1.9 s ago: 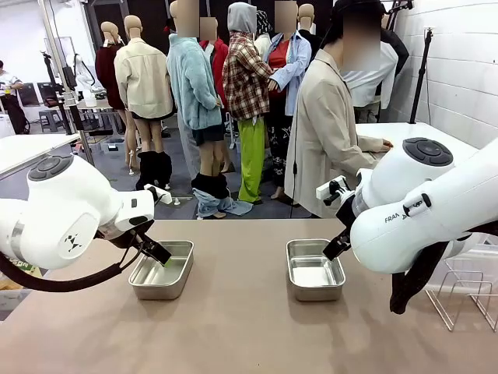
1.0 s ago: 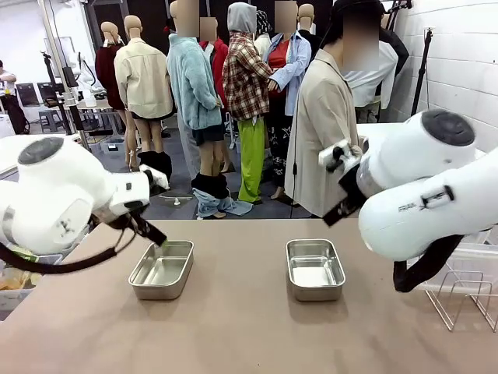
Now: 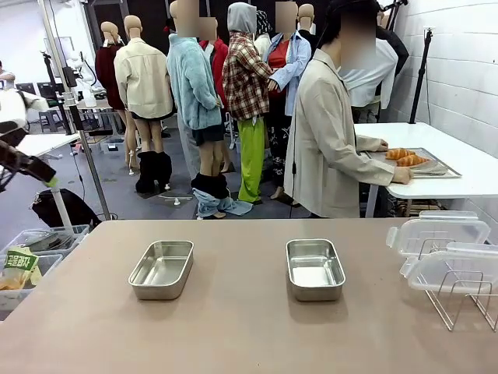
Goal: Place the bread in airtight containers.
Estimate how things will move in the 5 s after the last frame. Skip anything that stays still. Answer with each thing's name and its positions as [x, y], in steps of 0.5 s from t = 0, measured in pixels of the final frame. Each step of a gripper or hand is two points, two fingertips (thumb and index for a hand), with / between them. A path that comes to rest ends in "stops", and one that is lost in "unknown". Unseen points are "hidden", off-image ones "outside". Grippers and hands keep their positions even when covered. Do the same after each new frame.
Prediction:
textured metal baking tray: [409, 163] [395, 159] [385, 155] [368, 157] [341, 161] [301, 170] [277, 181] [269, 195] [260, 198] stops
metal serving tongs: [424, 169] [405, 164] [387, 161] [351, 161] [310, 163] [263, 169] [233, 176] [219, 186] [208, 190] stops
golden croissant: [412, 161] [393, 155] [385, 150] [364, 153] [334, 159] [291, 168] [265, 179] [258, 192] [247, 196] stops
golden croissant: [400, 154] [381, 148] [381, 145] [369, 148] [348, 154] [314, 164] [295, 176] [292, 188] [282, 191] stops
hand on the left: [412, 171]/[410, 179] [392, 166]/[391, 175] [371, 162]/[370, 170] [335, 160]/[332, 168] [295, 161]/[291, 169] [251, 166]/[246, 173] [226, 172]/[219, 178] [215, 182]/[208, 187] [200, 186]/[192, 193] [200, 186]/[193, 193] [204, 185]/[196, 192]
hand on the right: [384, 149]/[388, 146] [367, 144]/[371, 141] [373, 139]/[378, 138] [370, 141]/[377, 143] [358, 148]/[366, 151] [334, 161]/[343, 163] [323, 175]/[333, 178] [323, 185]/[333, 189] [314, 190]/[324, 192] [315, 190]/[325, 192] [319, 189]/[329, 191]
robot's left gripper: [53, 184]/[20, 170] [33, 188]/[0, 178] stops

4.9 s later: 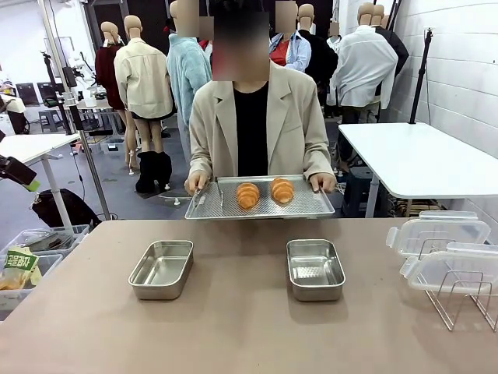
textured metal baking tray: [260, 197] [274, 194] [279, 195] stops
metal serving tongs: [208, 190] [225, 187] [231, 186] stops
golden croissant: [247, 196] [262, 192] [267, 192] stops
golden croissant: [282, 191] [297, 188] [301, 189] stops
hand on the left: [200, 186]/[193, 193] [216, 185]/[209, 190] [221, 184]/[214, 190] stops
hand on the right: [316, 190]/[326, 192] [329, 188]/[339, 190] [335, 189]/[343, 191] stops
robot's left gripper: [35, 188]/[1, 177] [64, 183]/[32, 169] [116, 199]/[85, 191] [119, 199]/[88, 193] [134, 237]/[104, 232] [142, 248]/[112, 248] [146, 260]/[116, 262] [146, 267]/[116, 269] [147, 277]/[115, 277] [143, 281]/[122, 282] [136, 282]/[131, 282]
robot's right gripper: outside outside [434, 166]/[391, 162] [418, 186]/[376, 183] [381, 219]/[342, 221] [359, 259]/[323, 263] [344, 262]/[312, 268] [348, 265]/[317, 271] [350, 267]/[318, 272] [343, 270]/[326, 272] [336, 271]/[335, 271]

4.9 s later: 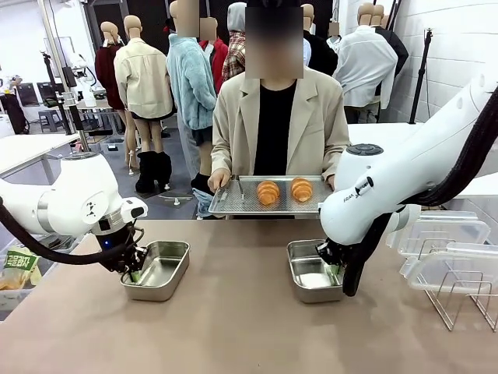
rectangular stainless steel container: [155, 270] [153, 270] [153, 269] [153, 269] [156, 261] [159, 252] [162, 244] stops
rectangular stainless steel container: [317, 271] [318, 272] [318, 273] [318, 273] [323, 257] [328, 242] [333, 227] stops
metal serving tongs: [231, 188] [230, 187] [228, 186] [226, 184] [226, 185] [225, 187] [225, 189] [240, 184] [255, 179] [276, 168] [303, 183]
golden croissant: [268, 193] [266, 192] [265, 191] [263, 190] [262, 192] [262, 193] [261, 195] [266, 194] [270, 193] [292, 178] [316, 201]
hand on the left: [223, 185]/[216, 191] [222, 184]/[215, 189] [221, 182]/[213, 187] [220, 176]/[212, 184] [226, 179]/[215, 185] [232, 182]/[218, 185] [237, 185]/[220, 186] [246, 177]/[232, 182] [255, 168]/[244, 178] [269, 156]/[262, 172] [295, 168]/[284, 183]
robot's left gripper: [138, 282]/[129, 282] [135, 282]/[134, 282] [135, 282]/[134, 282] [135, 282]/[134, 282] [139, 266]/[138, 266] [143, 250]/[142, 250] [141, 254]/[140, 254] stops
robot's right gripper: [337, 271]/[334, 272] [337, 272]/[336, 272] [338, 272]/[336, 272] [338, 272]/[336, 272] [345, 243]/[344, 243] [355, 233]/[354, 233] stops

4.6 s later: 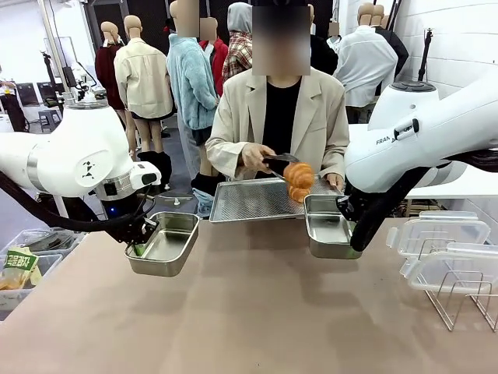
rectangular stainless steel container: [333, 227] [333, 227] [333, 227] [333, 227] [333, 227] [333, 227] [333, 227] [333, 228] [333, 233] [331, 250] [332, 262]
textured metal baking tray: [278, 199] [279, 199] [278, 199] [276, 198] [273, 197] [266, 198] [258, 199] [253, 199] [260, 198] [265, 198] [265, 199]
metal serving tongs: [282, 166] [308, 188] [291, 180] [273, 173] [257, 168] [248, 175] [238, 181] [233, 186] [245, 185] [253, 185] [254, 185]
golden croissant: [299, 175] [320, 207] [321, 214] [323, 222] [324, 228] [324, 228] [324, 228] [324, 229] [324, 234] [323, 251] [322, 263]
golden croissant: [299, 190] [301, 190] [299, 190] [297, 189] [294, 189] [287, 190] [279, 191] [275, 192] [283, 191] [288, 192] [287, 192]
hand on the left: [274, 153]/[268, 171] [300, 171]/[288, 185] [283, 168]/[272, 182] [266, 165]/[257, 178] [251, 163]/[243, 176] [243, 169]/[234, 182] [235, 174]/[225, 187] [231, 178]/[220, 191] [242, 176]/[231, 189] [251, 175]/[240, 189] [252, 175]/[241, 189]
hand on the right: [334, 185]/[341, 189] [335, 185]/[342, 189] [334, 185]/[341, 189] [332, 184]/[339, 188] [329, 184]/[336, 188] [322, 185]/[329, 190] [314, 187]/[321, 191] [310, 188]/[317, 193] [319, 189]/[327, 194] [324, 190]/[332, 195] [324, 191]/[331, 196]
robot's right gripper: [355, 231]/[354, 230] [355, 231]/[354, 230] [355, 231]/[354, 231] [355, 231]/[354, 231] [355, 231]/[354, 231] [355, 231]/[354, 231] [355, 231]/[354, 231] [355, 231]/[354, 231] [355, 231]/[354, 231] [353, 253]/[352, 253] [352, 265]/[351, 265]

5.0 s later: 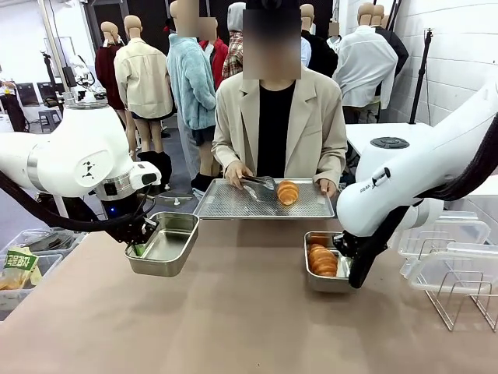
metal serving tongs: [254, 185] [258, 185] [258, 183] [266, 181] [272, 180] [273, 181] [264, 177] [226, 171] [188, 192] [176, 204] [196, 174]
golden croissant: [287, 192] [289, 193] [289, 193] [290, 192] [291, 192] [291, 192] [282, 189] [237, 182] [190, 209] [172, 238] [167, 245]
hand on the left: [252, 175]/[241, 189] [254, 175]/[244, 189] [254, 173]/[244, 188] [261, 171]/[253, 186] [265, 171]/[259, 185] [268, 173]/[261, 185] [260, 170]/[253, 182] [225, 162]/[214, 175] [191, 180]/[175, 186] [182, 192]/[164, 195] [196, 166]/[182, 175]
robot's right gripper: [352, 265]/[351, 265] [352, 264]/[349, 264] [364, 246]/[343, 244] [407, 206]/[369, 211] [482, 186]/[441, 191] outside/[461, 196] stops

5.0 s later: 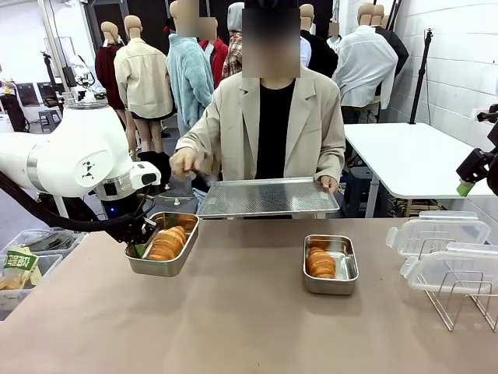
rectangular stainless steel container: [162, 244] [162, 244] [162, 244] [162, 244] [161, 245] [150, 256] [142, 264] [141, 267] stops
textured metal baking tray: [268, 198] [258, 199] [248, 199] [244, 200] [249, 199] [261, 197] [265, 196] [264, 196] [263, 196] [261, 196] [260, 198]
metal serving tongs: [196, 174] [248, 181] [244, 183] [243, 184] [254, 182] [266, 181] [270, 181] [269, 182] [268, 184] [266, 185] [263, 187]
golden croissant: [167, 245] [167, 245] [167, 245] [167, 245] [166, 246] [155, 256] [148, 264] [147, 267] stops
hand on the left: [196, 166]/[182, 175] [234, 177]/[230, 188] [230, 180]/[226, 191] [228, 181]/[225, 191] [239, 179]/[234, 190] [251, 176]/[247, 187] [253, 176]/[250, 187] [252, 176]/[249, 187] [252, 177]/[248, 188] [250, 178]/[246, 190] [248, 181]/[243, 194]
hand on the right: [325, 187]/[333, 192] [317, 189]/[324, 194] [305, 188]/[312, 193] [302, 189]/[310, 195] [310, 189]/[317, 195] [320, 188]/[328, 193] [323, 187]/[331, 192] [323, 187]/[331, 192] [322, 186]/[330, 191] [321, 186]/[328, 191] [319, 187]/[326, 192]
robot's left gripper: [141, 254]/[140, 254] [141, 254]/[140, 254] [141, 254]/[140, 254] [141, 254]/[140, 254] [141, 254]/[140, 254] [133, 263]/[132, 263] [119, 278]/[118, 278] [120, 285]/[119, 285] [123, 282]/[121, 282] [130, 275]/[116, 276] [101, 236]/[71, 235]

